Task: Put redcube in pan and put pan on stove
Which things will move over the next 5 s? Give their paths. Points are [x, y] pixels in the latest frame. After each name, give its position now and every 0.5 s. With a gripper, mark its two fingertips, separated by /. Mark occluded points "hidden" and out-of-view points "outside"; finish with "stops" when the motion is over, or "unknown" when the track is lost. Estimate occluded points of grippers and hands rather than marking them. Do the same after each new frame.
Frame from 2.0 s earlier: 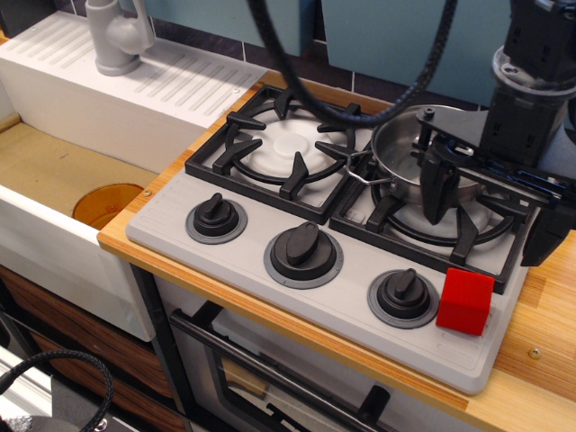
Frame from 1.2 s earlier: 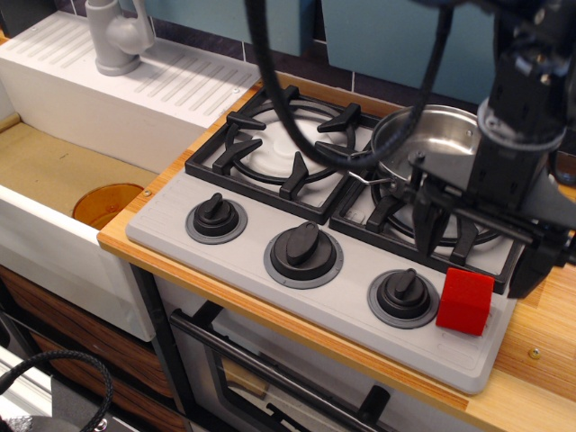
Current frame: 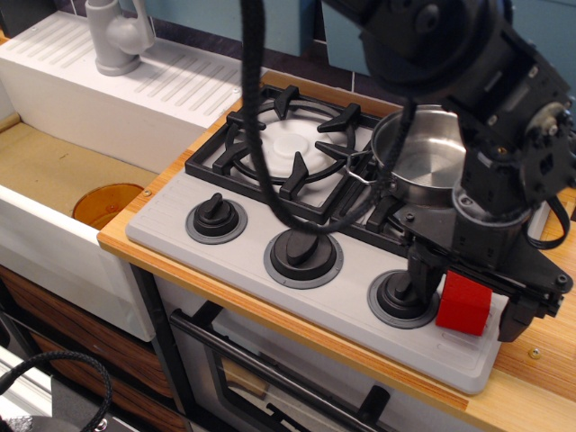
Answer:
red cube: [465, 301] [464, 300] [464, 263] [470, 183] [466, 109] [459, 110] [426, 167] [426, 167] [426, 167] [426, 167] [432, 168]
black robot gripper: [421, 300]/[507, 340] [423, 314]/[487, 346] [424, 275]/[486, 304] [430, 192]/[493, 222] [429, 119]/[487, 146] [429, 111]/[483, 137] [417, 116]/[489, 151] [419, 109]/[489, 147] [390, 104]/[453, 139] [350, 114]/[406, 147] [345, 125]/[400, 157]

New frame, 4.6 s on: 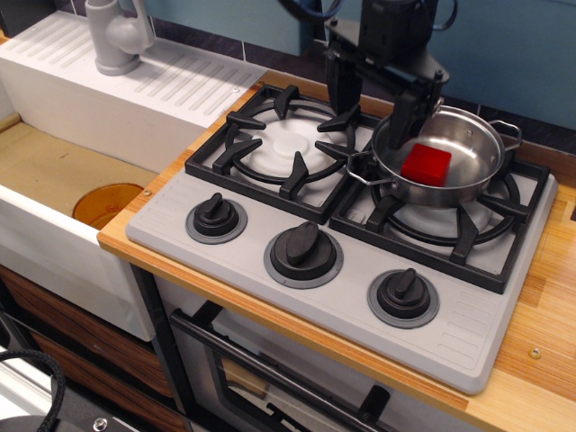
red cube: [426, 167] [434, 169] [441, 170] [448, 172] [454, 176] [456, 198] [463, 204] [458, 200] [406, 149] [353, 98] [321, 94]
steel pan with two handles: [436, 156] [436, 156] [436, 156] [438, 156] [443, 160] [448, 182] [454, 186] [448, 180] [397, 130] [346, 80] [315, 76]
black robot gripper: [342, 116]/[397, 149] [345, 127]/[401, 159] [349, 139]/[404, 170] [356, 150]/[410, 178] [364, 165]/[402, 182] [371, 168]/[396, 181] [379, 161]/[399, 174] [375, 147]/[393, 159] [330, 104]/[347, 114] [285, 61]/[301, 70] [262, 59]/[277, 68]

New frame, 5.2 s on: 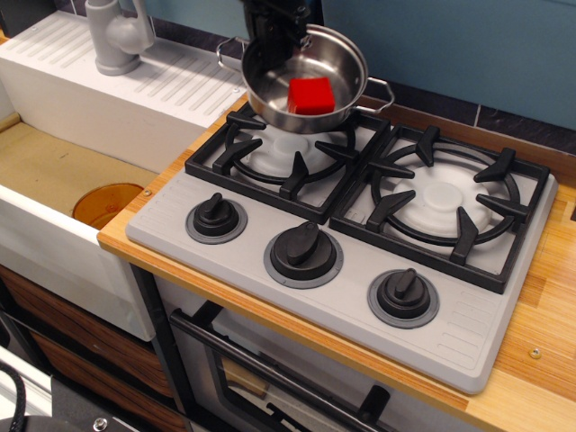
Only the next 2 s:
red cube: [311, 97] [295, 128] [291, 144] stops
steel pan with two handles: [304, 79] [287, 109] [276, 133] stops
black robot gripper: [256, 63]/[269, 71] [241, 91]/[255, 100] [229, 131]/[247, 139] [224, 85]/[257, 106] [241, 55]/[285, 87]

